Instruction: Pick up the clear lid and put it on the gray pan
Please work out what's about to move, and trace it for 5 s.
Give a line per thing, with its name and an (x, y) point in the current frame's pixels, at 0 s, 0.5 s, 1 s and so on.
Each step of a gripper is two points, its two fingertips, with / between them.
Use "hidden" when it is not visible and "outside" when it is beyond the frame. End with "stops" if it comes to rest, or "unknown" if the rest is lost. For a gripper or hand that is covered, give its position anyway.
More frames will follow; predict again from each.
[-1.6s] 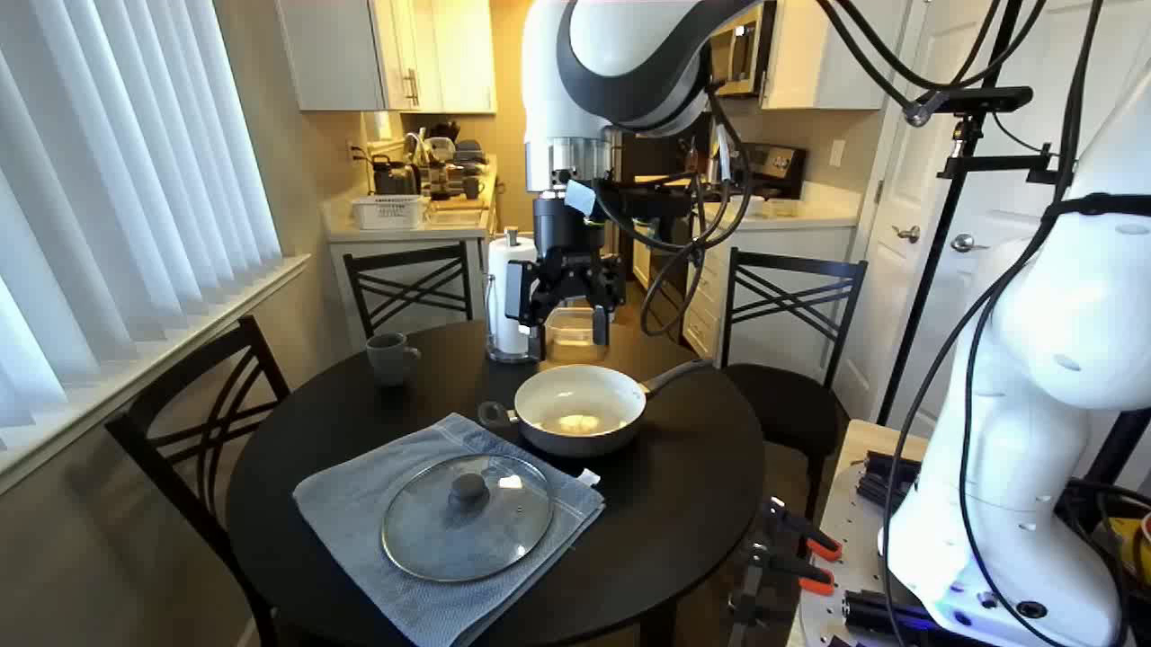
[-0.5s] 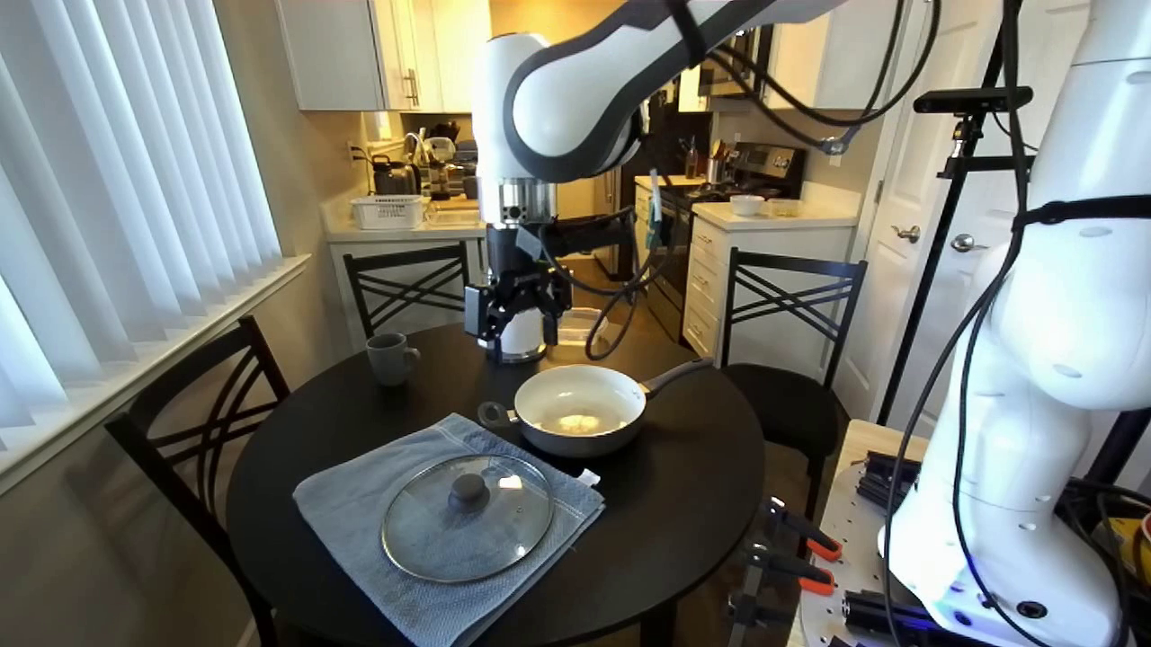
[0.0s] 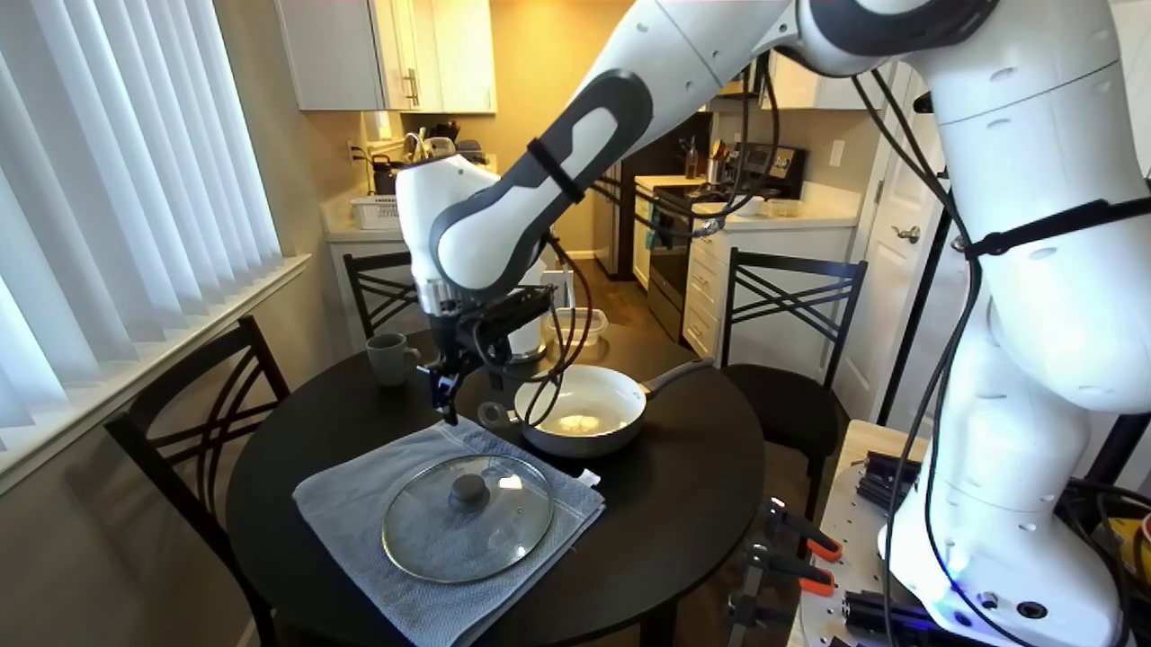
gripper: (496, 390)/(454, 420) (470, 436)/(429, 474) (464, 460)/(421, 497) (476, 466)/(432, 496) (494, 470)/(452, 500) (495, 472)/(453, 502) (492, 467)/(450, 496) (486, 463)/(444, 491) (485, 468)/(443, 497) (491, 471)/(450, 501) (491, 474)/(450, 504)

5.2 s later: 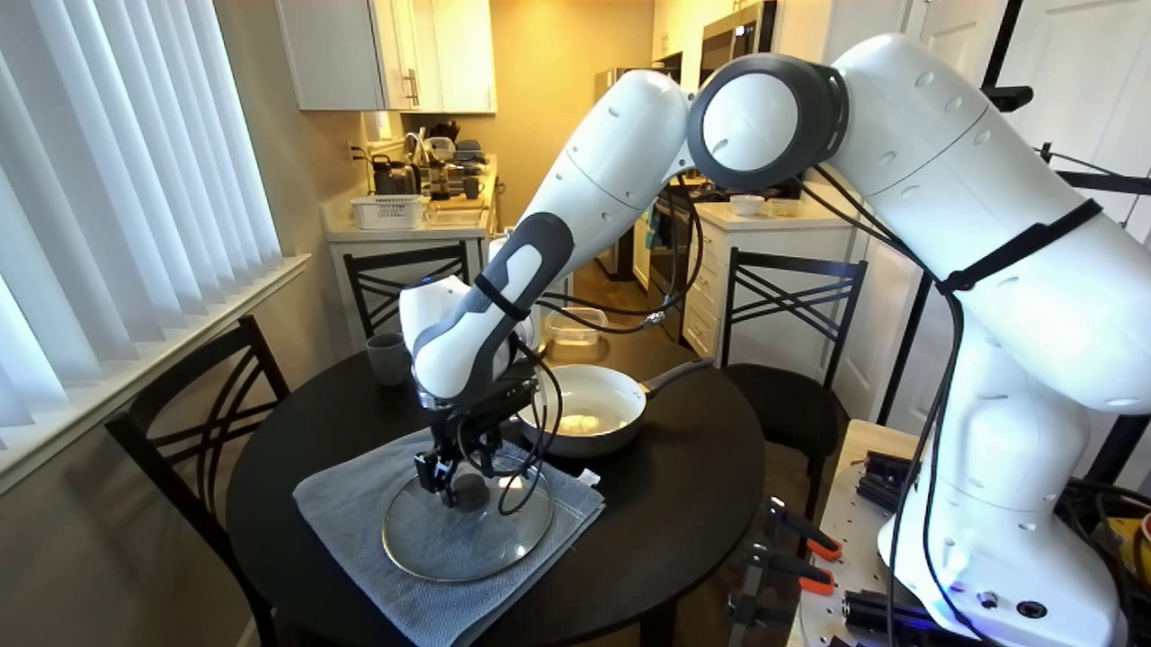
clear glass lid: (468, 514) (468, 514) (468, 514) (463, 509) (479, 464) (512, 418) (564, 391) (575, 387) stops
gripper: (488, 476)/(450, 503) (479, 483)/(454, 501) (479, 483)/(454, 501) (476, 477)/(449, 496) (476, 444)/(447, 461) (527, 387)/(499, 396) (578, 370)/(551, 375) (592, 358)/(565, 360) (593, 377)/(567, 380) (593, 373)/(568, 375) (589, 369)/(563, 371)

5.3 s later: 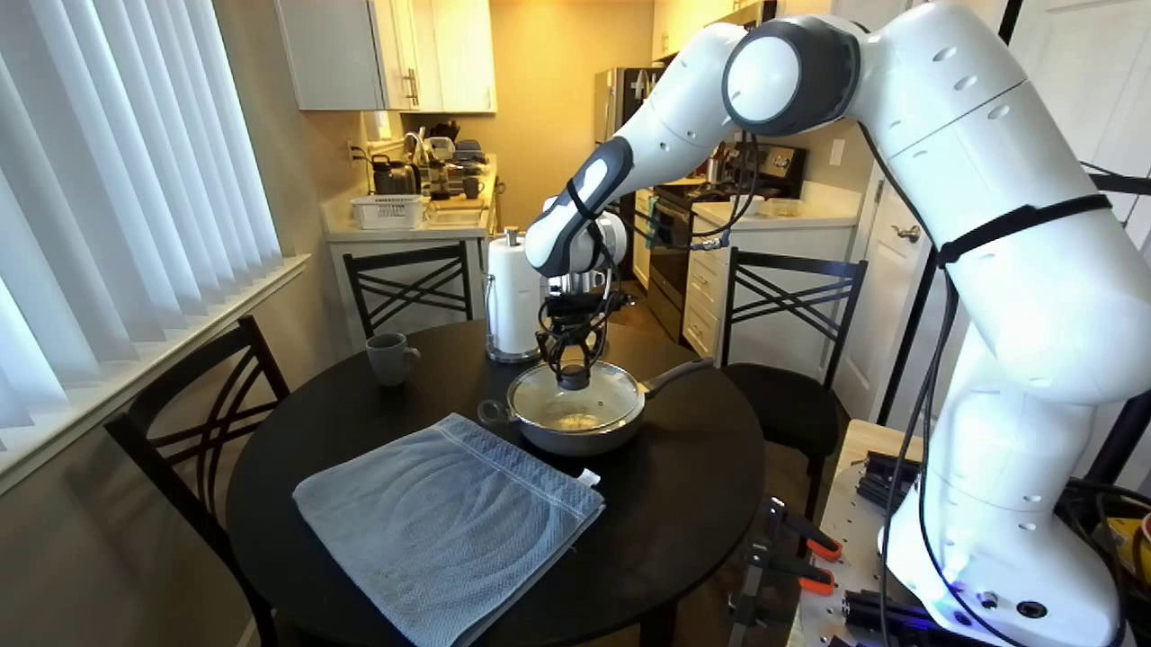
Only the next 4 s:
gripper: (586, 377)/(561, 380) (585, 377)/(560, 380) (590, 375)/(565, 378) (592, 374)/(567, 378) (593, 375)/(568, 378) (599, 378)/(574, 380) (607, 376)/(570, 380) (608, 371)/(566, 375) (612, 364)/(570, 368)

